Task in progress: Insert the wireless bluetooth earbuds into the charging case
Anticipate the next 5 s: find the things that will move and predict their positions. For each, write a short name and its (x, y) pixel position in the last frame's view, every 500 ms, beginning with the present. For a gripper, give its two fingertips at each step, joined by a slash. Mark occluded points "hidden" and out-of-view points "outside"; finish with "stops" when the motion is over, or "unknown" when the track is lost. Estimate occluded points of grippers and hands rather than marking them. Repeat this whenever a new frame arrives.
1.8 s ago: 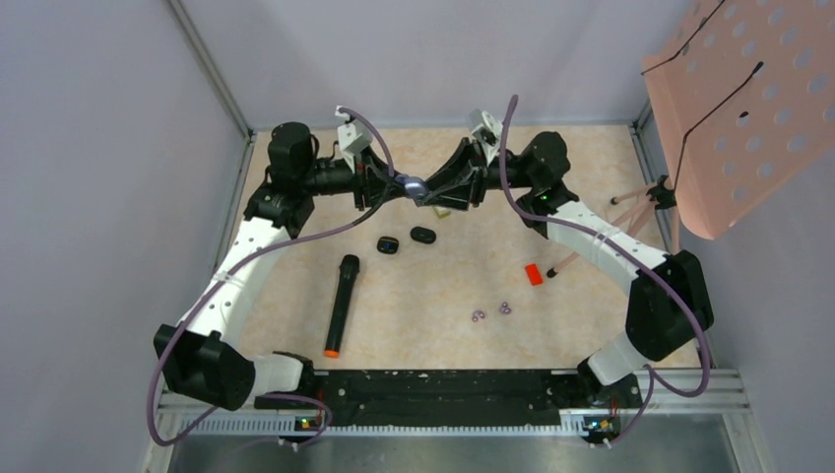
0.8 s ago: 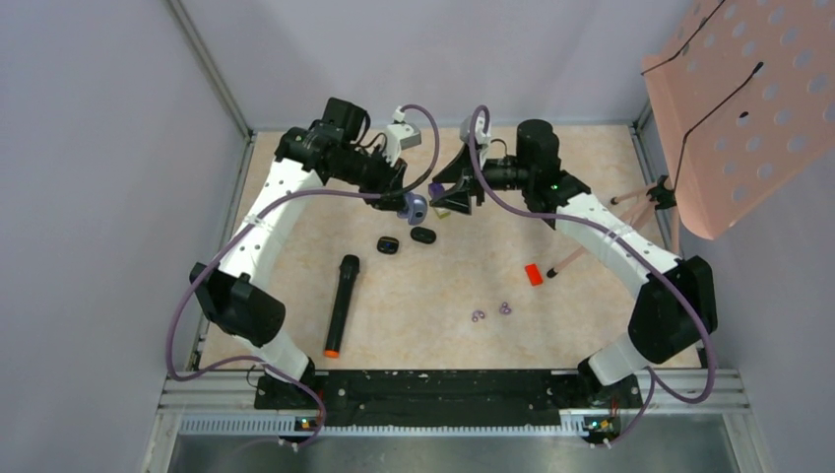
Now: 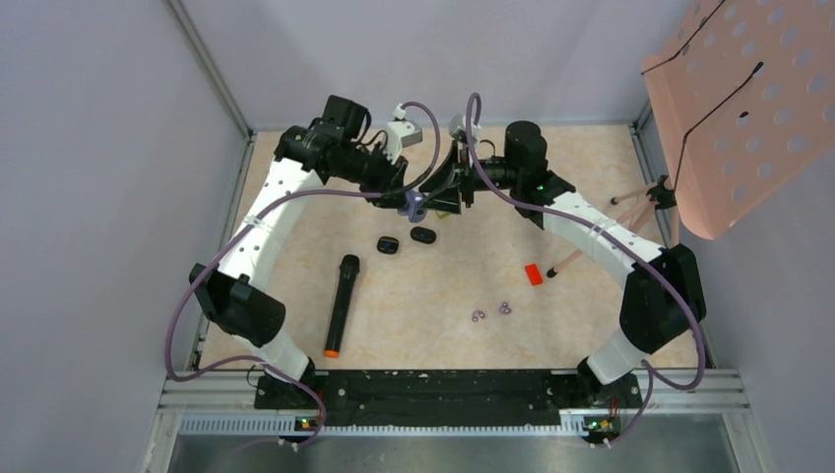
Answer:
lavender charging case: (414, 205) (417, 191) (425, 162) (425, 162) (425, 161) (425, 161) (410, 180) (391, 215) (386, 217) (376, 213) (368, 213)
robot's left gripper: (405, 203)/(408, 206) (397, 184)/(407, 194) (394, 156)/(402, 167) (411, 155)/(414, 163) (415, 155)/(417, 159) (419, 154)/(420, 157) (401, 172)/(402, 175) (381, 206)/(383, 209) (377, 209)/(379, 212) (358, 205)/(361, 207) (354, 208)/(357, 210)
robot's right gripper: (417, 204)/(418, 190) (423, 186)/(423, 183) (435, 158)/(435, 154) (434, 159)/(434, 154) (434, 158)/(434, 154) (433, 158)/(434, 154) (465, 175)/(470, 163) (510, 283)/(512, 277) (496, 304)/(495, 297) (473, 312)/(472, 307) (473, 311)/(472, 307)

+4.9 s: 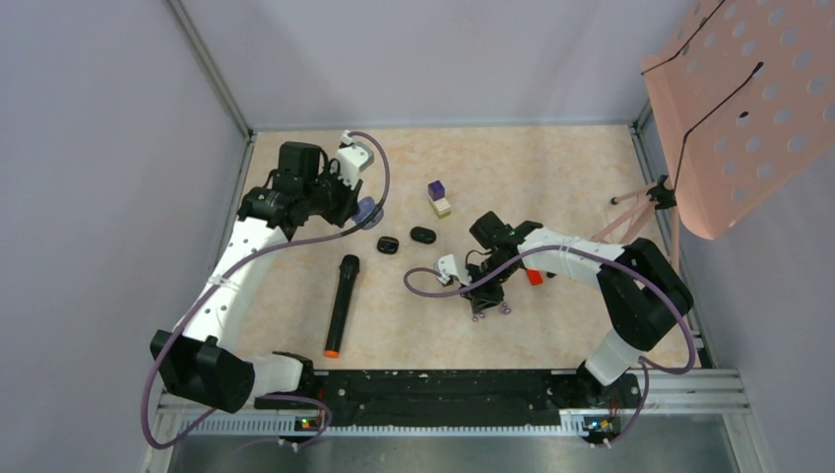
lavender charging case: (368, 213) (369, 212) (370, 210) (370, 209) (370, 208) (370, 207) (371, 208) (374, 210) (403, 208) (412, 207) (405, 203)
purple earbud: (478, 315) (478, 315) (478, 315) hidden (479, 310) (480, 311) (479, 308) (477, 301) (441, 216) (424, 196) (417, 197)
robot's left gripper: (355, 208)/(357, 210) (356, 207)/(358, 209) (356, 206)/(358, 208) (356, 204)/(359, 206) (357, 204)/(359, 205) (355, 203)/(357, 205) (354, 203)/(357, 205) (359, 206)/(361, 208) (393, 204)/(395, 206) (402, 206)/(404, 207) (395, 196)/(397, 199)
robot's right gripper: (473, 311)/(472, 307) (476, 315)/(475, 312) (480, 319)/(479, 317) (468, 301)/(468, 300) (471, 300)/(470, 299) (476, 306)/(476, 305) (478, 308)/(478, 307) (476, 298)/(476, 298) (442, 198)/(442, 197) (421, 192)/(421, 192) (415, 196)/(415, 195)

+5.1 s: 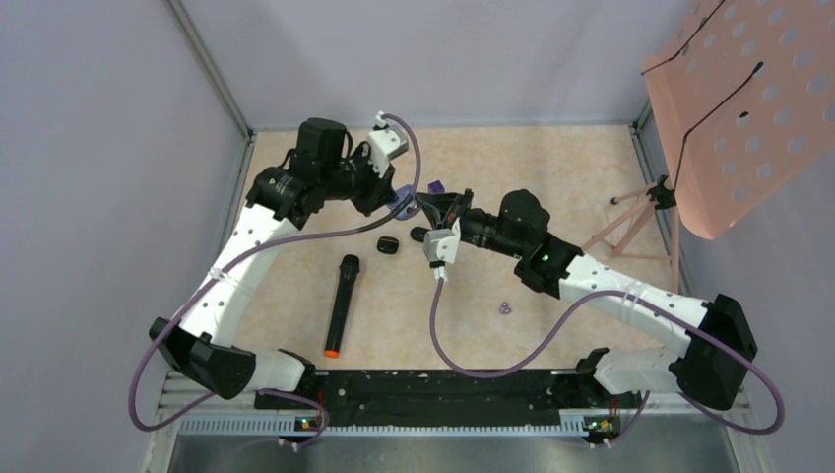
lavender charging case: (404, 203) (405, 212) (392, 232) (407, 222) (412, 218) (412, 218) (414, 207) (414, 188) (412, 174) stops
purple earbud: (416, 197) (456, 313) (513, 317) stops
robot's left gripper: (395, 195)/(396, 198) (394, 200)/(396, 202) (382, 223)/(384, 225) (400, 209)/(401, 212) (407, 206)/(407, 209) (405, 205)/(406, 208) (398, 190)/(404, 206) (373, 172)/(387, 192) (399, 182)/(404, 202) (407, 182)/(410, 194) (409, 183)/(411, 192)
robot's right gripper: (415, 195)/(415, 195) (417, 193)/(417, 193) (435, 211)/(444, 195) (413, 212)/(416, 197) (412, 209)/(413, 204) (411, 208)/(412, 203) (411, 202)/(412, 200) (426, 154)/(427, 152) (417, 159)/(417, 157) stops

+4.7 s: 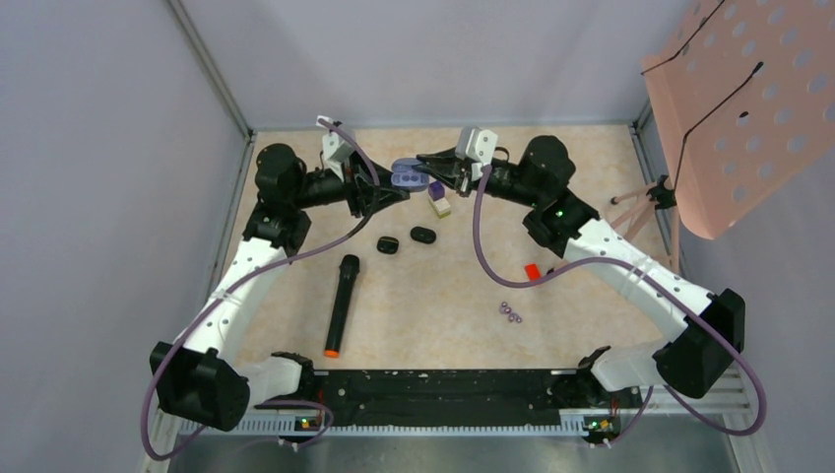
lavender charging case: (410, 175) (412, 174) (414, 174) (413, 176) (412, 178) (413, 181) (415, 178) (407, 177) (397, 178) (389, 179) (389, 179)
robot's left gripper: (408, 183)/(410, 192) (409, 182)/(411, 192) (411, 183)/(413, 192) (411, 187)/(413, 197) (412, 184)/(414, 197) (415, 186)/(416, 195) (415, 183)/(416, 193) (411, 187)/(414, 195) (390, 181)/(395, 186) stops
robot's right gripper: (414, 161)/(415, 159) (415, 165)/(419, 154) (412, 168)/(419, 150) (414, 165)/(415, 163) (414, 164)/(414, 162) (415, 167)/(416, 165) (415, 172)/(421, 157) (477, 193)/(482, 185) (499, 297)/(500, 295) (510, 303)/(511, 300) (514, 316)/(514, 312)

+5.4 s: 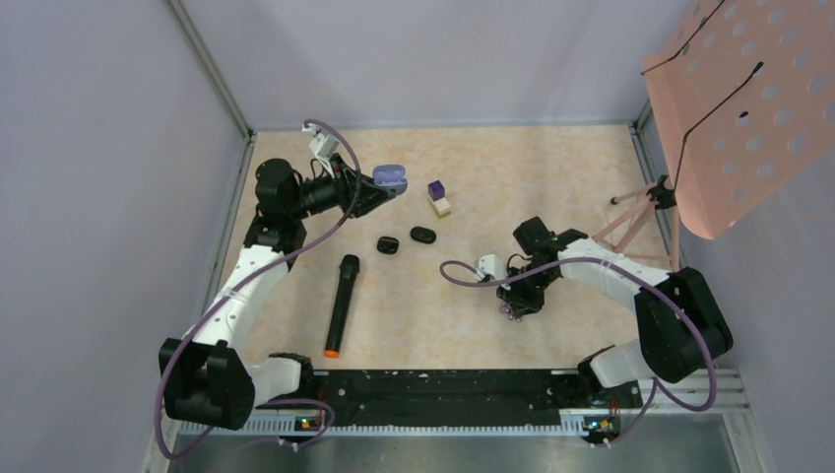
lavender charging case: (389, 179) (389, 179) (389, 179) (390, 180) (397, 182) (413, 178) (417, 170) (414, 165) stops
purple earbud: (514, 318) (513, 317) (513, 318) (516, 320) (504, 264) (457, 190) (423, 163) (412, 164) stops
robot's left gripper: (389, 187)/(394, 191) (389, 187)/(394, 191) (389, 187)/(393, 191) (389, 188)/(394, 193) (393, 189)/(397, 194) (418, 186)/(423, 194) (416, 178)/(422, 186) (414, 170)/(421, 178) stops
robot's right gripper: (515, 315)/(516, 311) (515, 312)/(515, 309) (512, 310)/(512, 306) (513, 314)/(513, 313) (509, 278)/(509, 278) (455, 161)/(456, 161) (427, 146)/(427, 146) (414, 153)/(414, 153) (407, 157)/(408, 156) stops

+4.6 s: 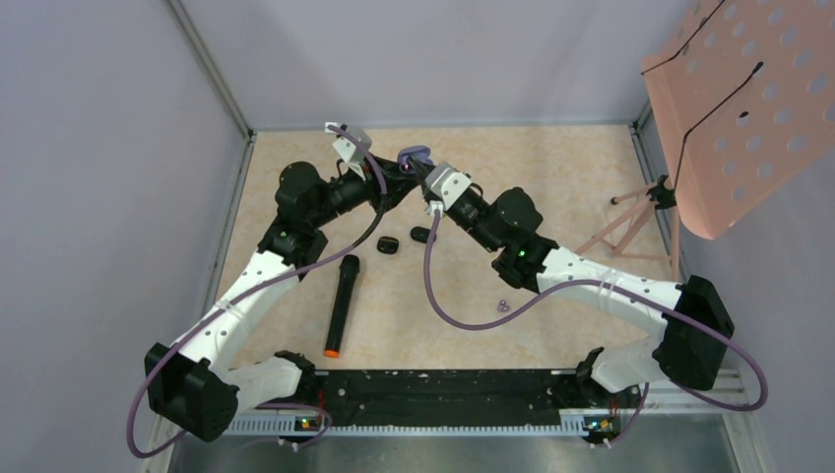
lavender charging case: (414, 159) (414, 158) (413, 158) (413, 158) (415, 166) (418, 173) (419, 181) (422, 189) (423, 195) stops
purple earbud: (406, 166) (406, 165) (407, 163) (408, 162) (411, 169) (414, 177) (414, 185) (416, 193) (418, 198) stops
robot's left gripper: (414, 169)/(421, 177) (413, 168)/(420, 175) (412, 167)/(419, 175) (412, 166)/(419, 174) (414, 173)/(421, 183) (417, 178)/(423, 188) (418, 186)/(423, 198) (418, 193)/(423, 205) (420, 198)/(424, 209) stops
robot's right gripper: (408, 156)/(409, 156) (408, 159)/(408, 158) (409, 160)/(410, 158) (409, 167)/(415, 158) (420, 154)/(425, 147) (418, 179)/(422, 171) (418, 182)/(418, 182) (418, 191)/(419, 191) stops

